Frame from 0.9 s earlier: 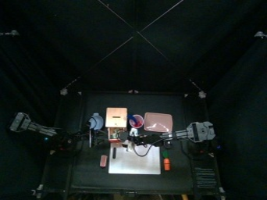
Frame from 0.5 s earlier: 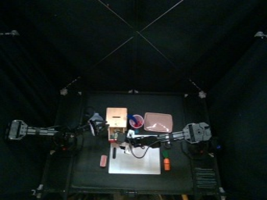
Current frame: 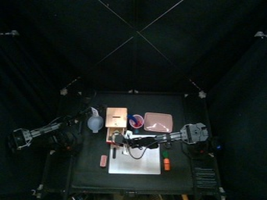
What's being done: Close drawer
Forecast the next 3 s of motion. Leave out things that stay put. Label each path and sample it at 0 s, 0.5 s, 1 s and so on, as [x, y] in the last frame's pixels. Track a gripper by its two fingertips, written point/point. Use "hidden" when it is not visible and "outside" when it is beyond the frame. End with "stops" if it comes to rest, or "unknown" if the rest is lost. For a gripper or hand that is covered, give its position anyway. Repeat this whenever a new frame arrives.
wooden drawer with red front: [115, 135] [116, 135] [116, 135] [116, 133] [116, 129] [116, 125] [116, 123]
robot's left gripper: [106, 107]/[108, 108] [110, 104]/[112, 104] [115, 103]/[118, 104] [116, 106]/[119, 106] stops
robot's right gripper: [117, 146]/[118, 141] [117, 144]/[117, 140] [114, 150]/[115, 145] [114, 147]/[115, 143] [112, 139]/[113, 135] [112, 133]/[113, 129] [112, 131]/[113, 127]

